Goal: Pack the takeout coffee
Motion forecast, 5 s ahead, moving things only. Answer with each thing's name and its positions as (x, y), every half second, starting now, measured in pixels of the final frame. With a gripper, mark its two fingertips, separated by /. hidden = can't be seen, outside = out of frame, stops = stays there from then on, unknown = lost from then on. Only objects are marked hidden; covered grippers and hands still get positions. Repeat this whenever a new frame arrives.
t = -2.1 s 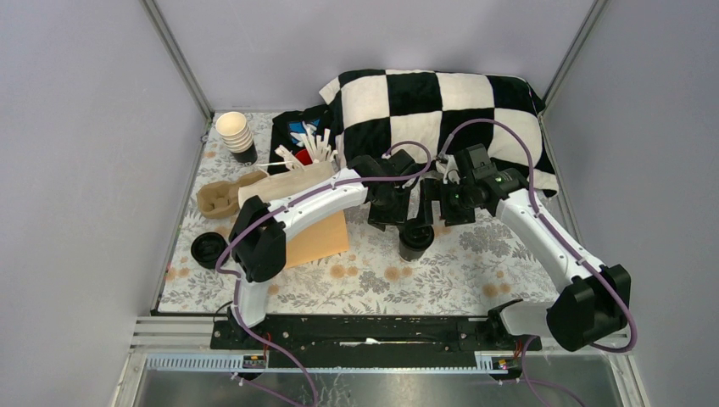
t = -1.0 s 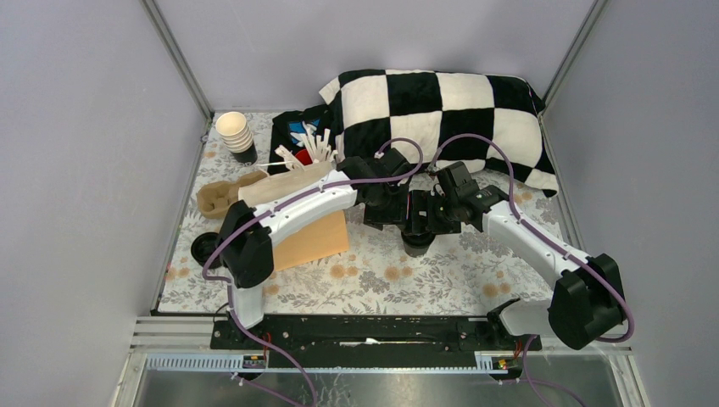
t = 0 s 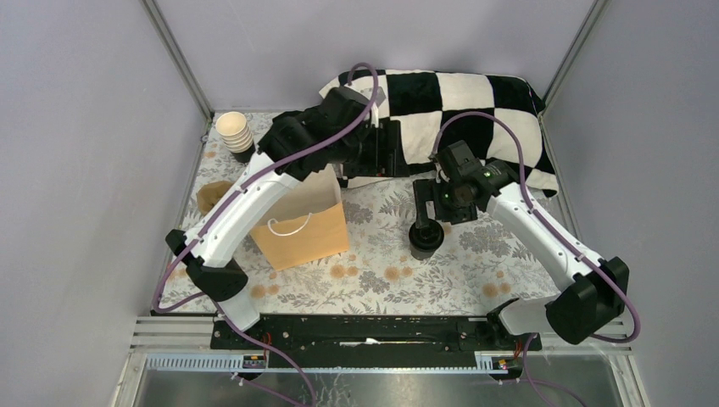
black lidded coffee cup: (425, 239) (425, 240) (425, 241) (426, 242) (426, 242) (423, 228) (420, 214) (417, 192) (416, 165) (422, 166) (414, 185)
brown paper bag: (295, 216) (295, 216) (295, 216) (295, 216) (295, 216) (295, 216) (295, 216) (314, 214) (361, 208) (380, 202) (387, 196)
robot's left gripper: (377, 172)/(408, 172) (362, 158)/(392, 156) (360, 155)/(390, 153) (359, 154)/(388, 153) (346, 148)/(376, 145) (240, 184)/(271, 169) (229, 216)/(251, 204) (255, 198)/(256, 197) (302, 187)/(302, 187) (346, 161)/(346, 161) (358, 167)/(358, 167)
robot's right gripper: (417, 226)/(449, 222) (413, 234)/(446, 229) (413, 234)/(443, 228) (413, 235)/(441, 229) (414, 235)/(440, 230) (414, 223)/(440, 217) (416, 212)/(442, 204) (416, 200)/(441, 185) (414, 183)/(435, 160) (439, 173)/(464, 148) (427, 200)/(443, 169)

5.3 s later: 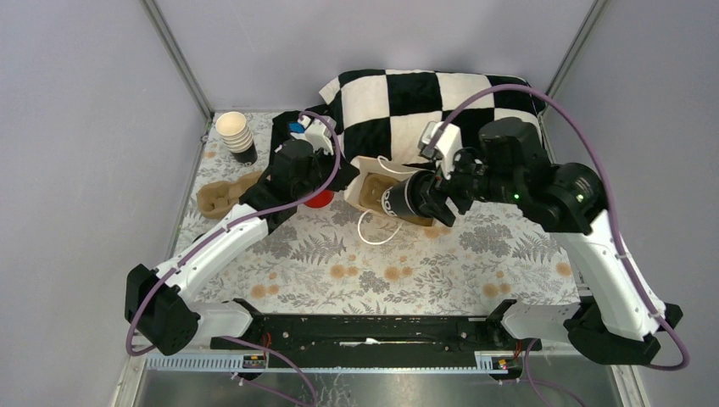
brown paper bag: (391, 192) (392, 200) (394, 209) stops
robot's left gripper: (359, 170)/(359, 170) (358, 178)/(359, 178) (352, 191)/(353, 191) (355, 197)/(355, 197) (354, 198)/(354, 198) (353, 197)/(353, 197) (351, 194)/(351, 194) (353, 188)/(353, 188) (352, 194)/(352, 194) stops
robot's right gripper: (419, 207)/(433, 177) (401, 219)/(413, 188) (384, 248)/(392, 217) (401, 244)/(407, 216) (399, 239)/(405, 210) (400, 246)/(402, 217) (410, 245)/(415, 214) (407, 252)/(407, 222) (401, 236)/(403, 208) (406, 233)/(406, 205) (404, 228)/(402, 201)

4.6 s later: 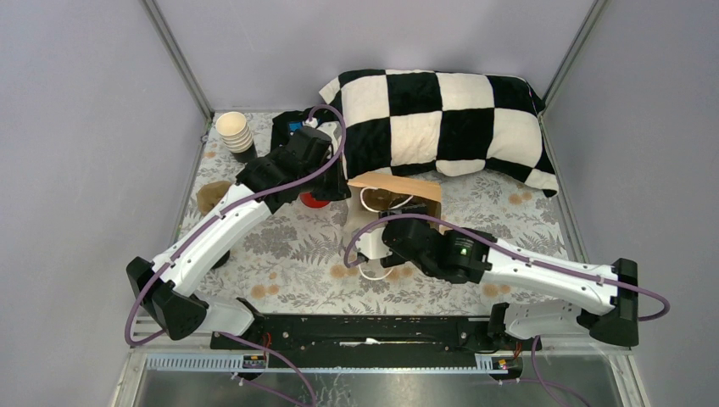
brown paper bag: (393, 211) (394, 213) (390, 209) (389, 199) (389, 196) (391, 199) (395, 210) (391, 209) (386, 202) (384, 201) (381, 208)
robot's left gripper: (350, 194)/(350, 194) (351, 195)/(351, 195) (344, 202)/(344, 202) (345, 203)/(345, 203) (351, 199)/(351, 199) (353, 207)/(353, 207) (352, 216)/(352, 216) (347, 223)/(347, 223) (341, 207)/(342, 207) (338, 209)/(342, 208) (338, 220)/(338, 220)
robot's right gripper: (406, 233)/(405, 206) (404, 228)/(402, 201) (406, 227)/(403, 200) (406, 208)/(406, 181) (399, 208)/(399, 182) (402, 208)/(404, 182) (399, 230)/(400, 203) (409, 222)/(412, 196) (384, 211)/(390, 185) (384, 211)/(390, 185) (393, 210)/(394, 183)

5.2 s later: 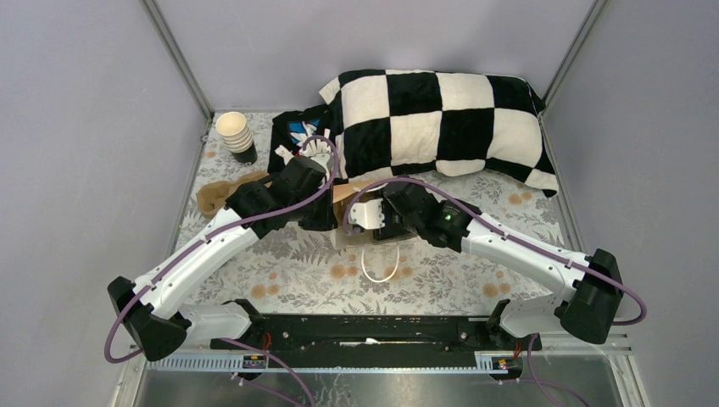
brown paper bag: (380, 211) (380, 216) (380, 215) (380, 214) (381, 211) (383, 211) (384, 212) (383, 220) (371, 230) (363, 226) (362, 226)
robot's left gripper: (337, 225)/(337, 225) (337, 228)/(337, 228) (336, 228)/(336, 228) (336, 228)/(336, 228) (336, 227)/(336, 227) (338, 224)/(338, 224) (343, 227)/(343, 227) (343, 241)/(343, 241) (327, 225)/(332, 225) (297, 210)/(312, 211) (286, 205)/(301, 207)
robot's right gripper: (394, 214)/(392, 188) (397, 220)/(392, 195) (396, 217)/(391, 192) (400, 218)/(396, 193) (393, 213)/(391, 188) (392, 215)/(391, 190) (393, 222)/(392, 196) (397, 241)/(395, 214) (387, 245)/(384, 219) (381, 243)/(378, 218) (366, 247)/(364, 222)

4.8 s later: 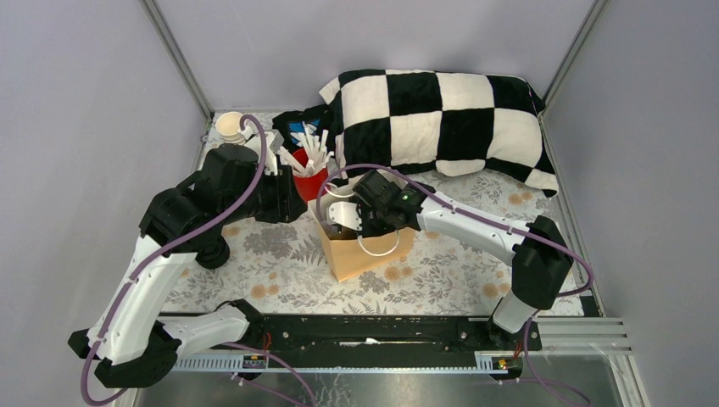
brown paper bag: (362, 226) (362, 226) (370, 225) (368, 229) (367, 232) (367, 232) (368, 230) (372, 237) stops
robot's left gripper: (291, 204)/(306, 206) (285, 205)/(299, 206) (291, 200)/(305, 200) (306, 204)/(323, 202) (317, 211)/(332, 209) (320, 212)/(327, 212) (323, 207)/(325, 207) (324, 201)/(324, 201) (305, 174)/(329, 171) (276, 149)/(297, 144) (285, 148)/(288, 147)
robot's right gripper: (376, 245)/(374, 220) (362, 246)/(361, 220) (371, 244)/(373, 214) (371, 233)/(381, 200) (371, 222)/(391, 191) (384, 193)/(422, 180) (411, 203)/(421, 200) (414, 202)/(414, 202) (401, 194)/(426, 190) (414, 189)/(444, 183) (424, 190)/(455, 183)

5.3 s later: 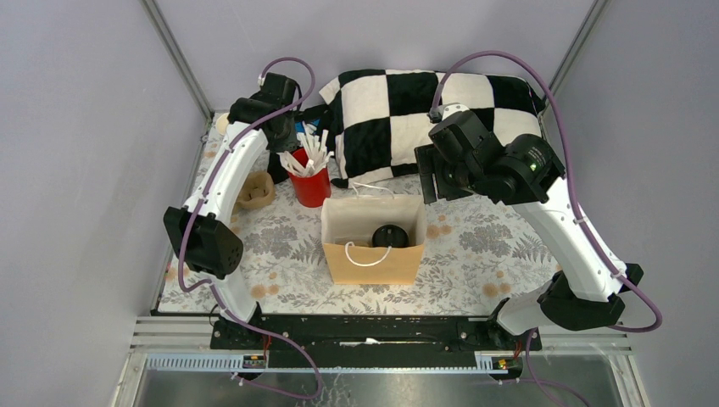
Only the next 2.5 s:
white wrapped straw: (299, 164) (297, 163) (277, 152) (283, 170) (327, 219) (395, 246)
robot's left gripper: (284, 150)/(288, 149) (284, 148)/(284, 148) (261, 121)/(261, 121) (250, 152)/(250, 152) (294, 188)/(294, 188) (284, 167)/(306, 170)
robot's right gripper: (425, 190)/(455, 182) (423, 188)/(452, 181) (422, 190)/(451, 183) (426, 197)/(454, 190) (432, 195)/(460, 189) (439, 186)/(479, 179)

